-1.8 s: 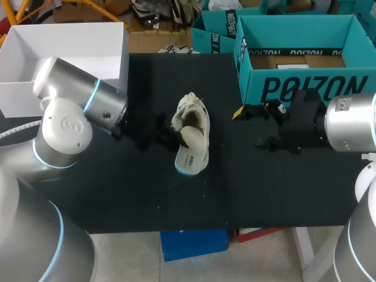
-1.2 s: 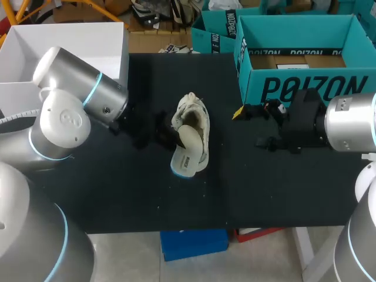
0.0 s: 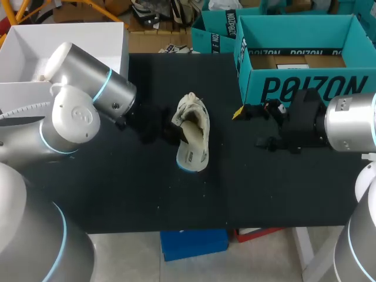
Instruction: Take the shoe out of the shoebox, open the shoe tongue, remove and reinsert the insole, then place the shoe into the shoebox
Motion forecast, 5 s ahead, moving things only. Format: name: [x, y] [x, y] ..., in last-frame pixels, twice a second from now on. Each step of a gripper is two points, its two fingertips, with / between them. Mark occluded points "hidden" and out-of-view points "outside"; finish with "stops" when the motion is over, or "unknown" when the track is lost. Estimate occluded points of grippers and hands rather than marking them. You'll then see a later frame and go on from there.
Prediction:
white insole with blue edge: [191, 147] [192, 139] [193, 139] [193, 140] [193, 140] [193, 138] [193, 135] [193, 133] stops
robot's left gripper: [188, 142]/[188, 143] [190, 134]/[189, 134] [193, 132]/[190, 135] [196, 136]/[189, 142] [191, 147]/[190, 147] [189, 144]/[189, 145] [191, 142]/[190, 142] [190, 139]/[189, 140] [188, 138]/[188, 139] [191, 134]/[190, 134] [197, 132]/[192, 137]

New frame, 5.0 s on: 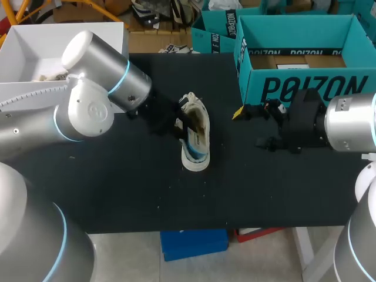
robot's left gripper: [197, 132]/[192, 137] [196, 140]/[192, 144] [193, 141]/[192, 142] [194, 139]/[193, 140] [201, 137]/[194, 142] [194, 131]/[187, 135] [189, 144]/[189, 144] [192, 149]/[192, 149] [195, 154]/[195, 154] [197, 150]/[197, 150] [191, 136]/[191, 136]

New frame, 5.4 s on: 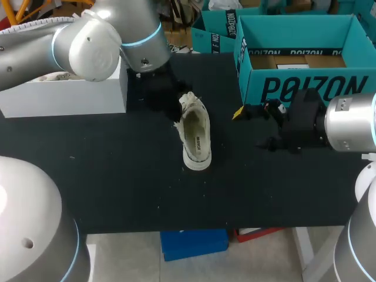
robot's left gripper: [179, 120]/[179, 120] [173, 107]/[173, 107] [187, 110]/[187, 110] [188, 124]/[188, 124] [181, 110]/[181, 110] [195, 119]/[195, 119] [192, 118]/[192, 118] [182, 106]/[174, 108] [179, 114]/[163, 116] [179, 123]/[166, 124] [182, 129]/[169, 130]

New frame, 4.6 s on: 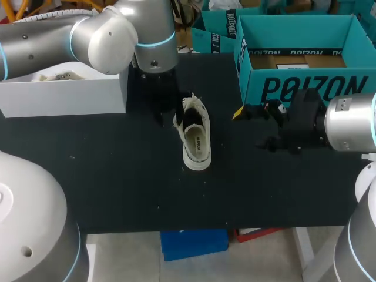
black and white canvas shoe: [194, 132] [194, 132] [194, 131] [194, 128] [192, 112] [187, 100] [186, 87] [171, 58] [134, 28] [93, 26] [71, 38]
white insole with blue edge: [195, 135] [195, 135] [195, 134] [194, 131] [192, 115] [187, 104] [186, 90] [187, 73] hidden hidden hidden
robot's left gripper: [179, 125]/[166, 126] [182, 131]/[169, 131] [182, 134]/[173, 134] [183, 131]/[182, 131] [182, 108]/[181, 108] [177, 97]/[175, 98] [177, 91]/[176, 91] [167, 54]/[166, 54] [130, 31]/[129, 31] [89, 35]/[89, 36] [71, 43]/[72, 44]

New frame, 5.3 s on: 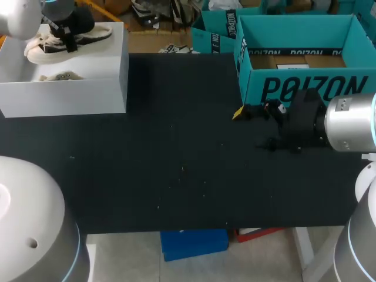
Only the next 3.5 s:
black and white canvas shoe: [68, 45] [66, 51] [65, 57] [65, 61] [67, 65] stops
robot's left gripper: [74, 50]/[74, 51] [68, 56]/[69, 56] [66, 63]/[66, 64] [68, 67]/[68, 68] [68, 65]/[68, 70] [71, 55]/[71, 64] [71, 40]/[72, 49] [75, 29]/[86, 44]

